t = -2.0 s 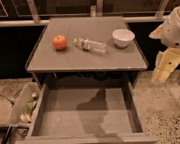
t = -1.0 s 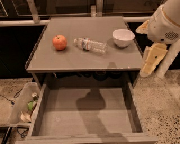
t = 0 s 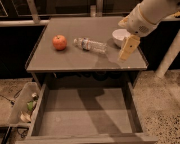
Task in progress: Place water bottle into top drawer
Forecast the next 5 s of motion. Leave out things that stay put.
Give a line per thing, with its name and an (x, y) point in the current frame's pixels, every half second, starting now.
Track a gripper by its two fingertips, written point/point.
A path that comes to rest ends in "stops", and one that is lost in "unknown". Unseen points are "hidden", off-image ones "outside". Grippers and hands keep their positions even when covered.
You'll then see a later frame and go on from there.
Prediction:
robot gripper: (121, 60)/(119, 24) (117, 57)/(115, 23) (111, 54)/(111, 21) (102, 52)/(104, 23) (96, 53)/(98, 26) (91, 55)/(94, 30) (89, 57)/(92, 33) (89, 59)/(93, 35) (89, 57)/(92, 38) (89, 55)/(91, 42) (89, 53)/(91, 43)

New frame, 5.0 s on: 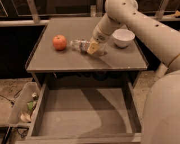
clear plastic water bottle: (88, 47) (90, 47) (95, 46) (102, 47) (108, 50) (107, 61) (106, 70) (104, 87) (102, 98) (101, 99) (101, 103)
robot gripper: (89, 53)/(91, 43) (90, 53)/(92, 43) (96, 53)/(98, 41) (103, 54)/(104, 40) (109, 59)/(111, 43) (107, 69)/(110, 54) (106, 79)/(109, 64) (105, 96)/(107, 81) (103, 107)/(105, 93) (101, 107)/(103, 94) (101, 111)/(103, 98)

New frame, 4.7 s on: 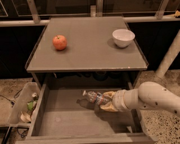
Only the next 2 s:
clear plastic water bottle: (101, 100) (100, 104) (100, 106) (100, 108) (99, 112)
robot gripper: (101, 107)/(103, 94) (101, 112)/(103, 99) (101, 114)/(103, 101) (101, 116)/(103, 102) (101, 120)/(102, 104)

